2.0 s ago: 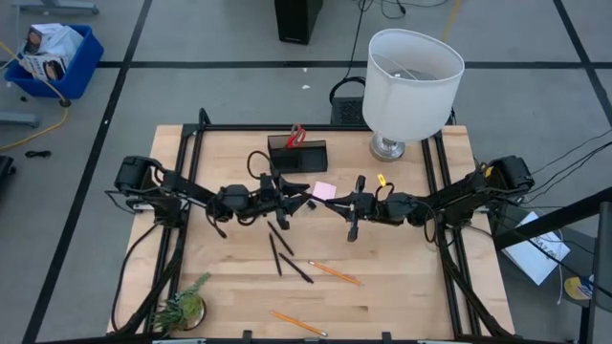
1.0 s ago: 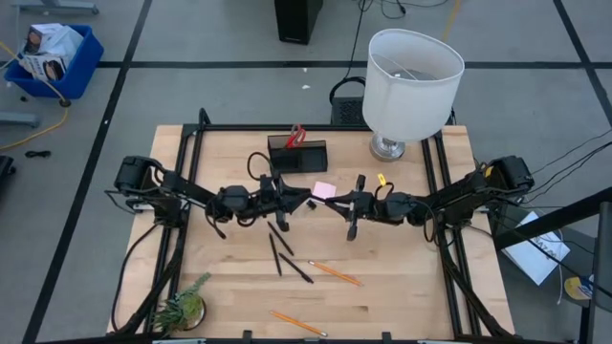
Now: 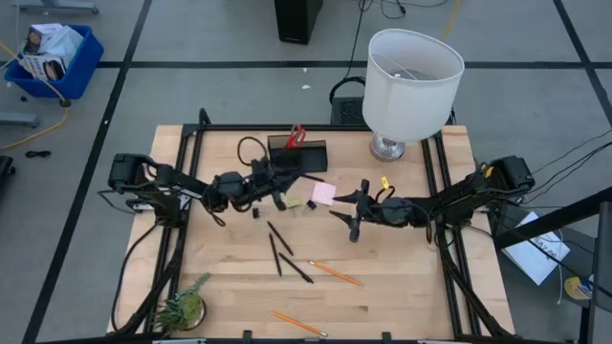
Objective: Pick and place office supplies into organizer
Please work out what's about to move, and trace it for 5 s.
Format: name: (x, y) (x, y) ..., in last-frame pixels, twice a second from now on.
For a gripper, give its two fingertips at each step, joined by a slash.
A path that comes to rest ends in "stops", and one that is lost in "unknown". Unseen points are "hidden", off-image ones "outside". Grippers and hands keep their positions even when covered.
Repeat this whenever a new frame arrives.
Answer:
black pen: (305, 176) (287, 153) (282, 139) hidden hidden hidden hidden hidden (282, 147) stops
robot's left gripper: (300, 170)/(301, 171) (281, 146)/(282, 147) (277, 129)/(278, 130) (272, 120)/(274, 121) (272, 124)/(273, 125) (276, 130)/(278, 131) (274, 129)/(281, 133) (283, 133)/(291, 140) (296, 162)/(302, 172) (300, 204)/(303, 218) (290, 216)/(292, 230)
robot's right gripper: (329, 210)/(333, 198) (338, 215)/(340, 204) (338, 217)/(340, 207) (338, 217)/(340, 207) (338, 217)/(340, 207) (338, 217)/(340, 207) (338, 217)/(340, 207) (338, 220)/(341, 210) (344, 247)/(344, 238) (365, 268)/(365, 260) (355, 287)/(357, 279)

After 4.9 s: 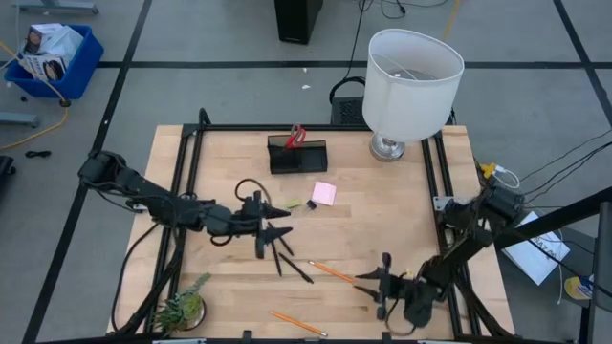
orange pencil: (336, 273) (336, 273) (336, 273) (334, 273) (334, 267) (334, 262) (334, 259) stops
robot's right gripper: (355, 287)/(356, 278) (348, 286)/(350, 279) (352, 285)/(354, 281) (354, 278)/(355, 276) (352, 272)/(352, 272) (350, 266)/(350, 265) (350, 268)/(350, 268) (358, 272)/(363, 259) (353, 272)/(357, 260) stops

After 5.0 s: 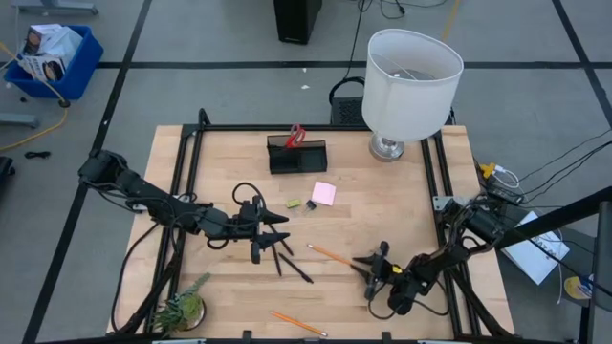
orange pencil: (334, 256) (334, 254) (332, 257) (329, 261) (327, 254) (321, 248) (316, 241) (310, 235) (307, 232) (305, 228) (304, 228)
robot's left gripper: (289, 220)/(290, 234) (289, 220)/(290, 234) (289, 220)/(290, 234) (289, 219)/(290, 234) (290, 220)/(290, 235) (290, 220)/(290, 234) (289, 219)/(290, 234) (289, 219)/(290, 234) (289, 216)/(291, 230) (289, 217)/(290, 224) (290, 220)/(290, 221)
robot's right gripper: (352, 267)/(354, 262) (352, 264)/(352, 263) (349, 266)/(349, 265) (346, 266)/(346, 265) (346, 261)/(346, 260) (342, 256)/(342, 255) (335, 246)/(335, 245) (330, 244)/(330, 243) (328, 238)/(328, 237) (325, 236)/(325, 235) (324, 235)/(324, 234)

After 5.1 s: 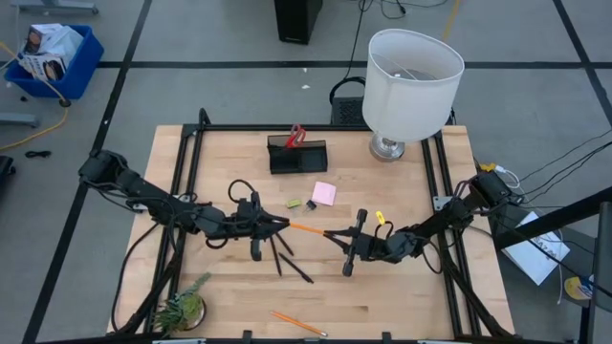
orange pencil: (304, 227) (301, 207) (297, 186) (289, 168) (278, 152) (267, 135) (273, 135) (279, 141) stops
robot's left gripper: (290, 220)/(290, 221) (289, 211)/(289, 213) (286, 190)/(287, 191) (266, 157)/(267, 159) (257, 138)/(259, 139) (253, 127)/(254, 128) (266, 126)/(267, 127) (272, 131)/(275, 133) (274, 132)/(275, 133) (271, 143)/(280, 152) (278, 177)/(286, 191)
robot's right gripper: (324, 235)/(324, 233) (324, 238)/(326, 229) (339, 244)/(344, 233) (345, 247)/(350, 237) (345, 247)/(350, 237) (344, 247)/(349, 237) (345, 247)/(349, 237) (344, 246)/(349, 237) (344, 246)/(349, 237) (336, 260)/(338, 250) (327, 272)/(327, 263)

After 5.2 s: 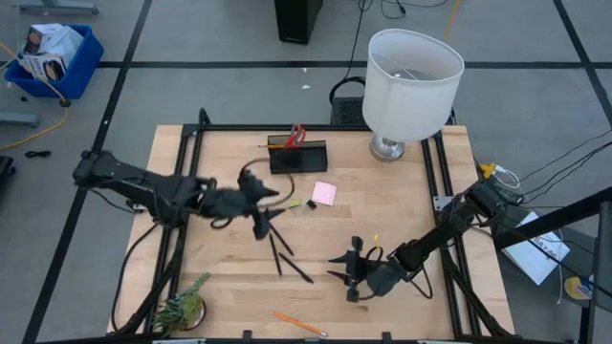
black pen: (295, 268) (295, 268) (295, 268) (296, 266) (297, 263) (297, 263) (297, 263) (294, 261) (290, 258) (290, 256) (299, 248)
black pen: (275, 254) (275, 254) (275, 254) (275, 255) (274, 255) (274, 255) (274, 255) (270, 256) (265, 258) (254, 262) (240, 267)
robot's left gripper: (280, 193)/(286, 209) (281, 214)/(285, 230) (281, 216)/(285, 232) stops
robot's right gripper: (327, 271)/(328, 262) (315, 283)/(317, 274) (308, 285)/(310, 277) (313, 271)/(315, 264) (329, 265)/(331, 259) (331, 267)/(331, 259) (321, 265)/(322, 257) (314, 266)/(315, 259) (313, 261)/(314, 254) (312, 259)/(313, 258) (317, 251)/(317, 250)

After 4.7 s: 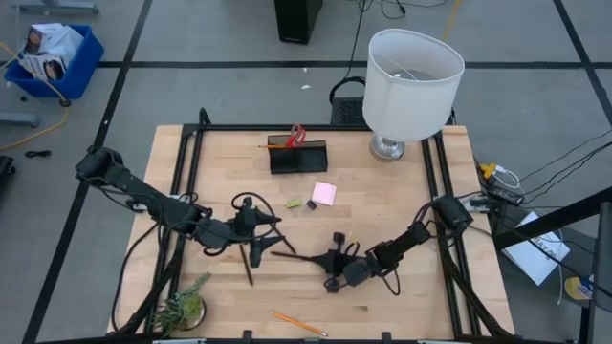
black pen: (293, 256) (303, 243) (304, 244) (307, 250) (307, 249) (307, 248) (307, 248) (306, 248) (306, 247) (309, 244) (313, 245)
black pen: (247, 265) (235, 269) stops
robot's left gripper: (282, 219)/(286, 236) (281, 218)/(285, 235) (280, 222)/(283, 238) (285, 227)/(288, 240) (291, 243)/(292, 254) (292, 246)/(293, 257) (294, 250)/(294, 256) (294, 252)/(294, 255) (296, 250)/(296, 252) (303, 248)/(303, 249) (311, 246)/(310, 248)
robot's right gripper: (312, 257)/(312, 257) (319, 246)/(319, 246) (326, 245)/(326, 244) (327, 249)/(327, 248) (326, 247)/(326, 246) (323, 246)/(323, 245) (321, 245)/(321, 245) (319, 244)/(319, 243) (316, 246)/(316, 240) (329, 250)/(327, 238) (351, 235)/(351, 227)

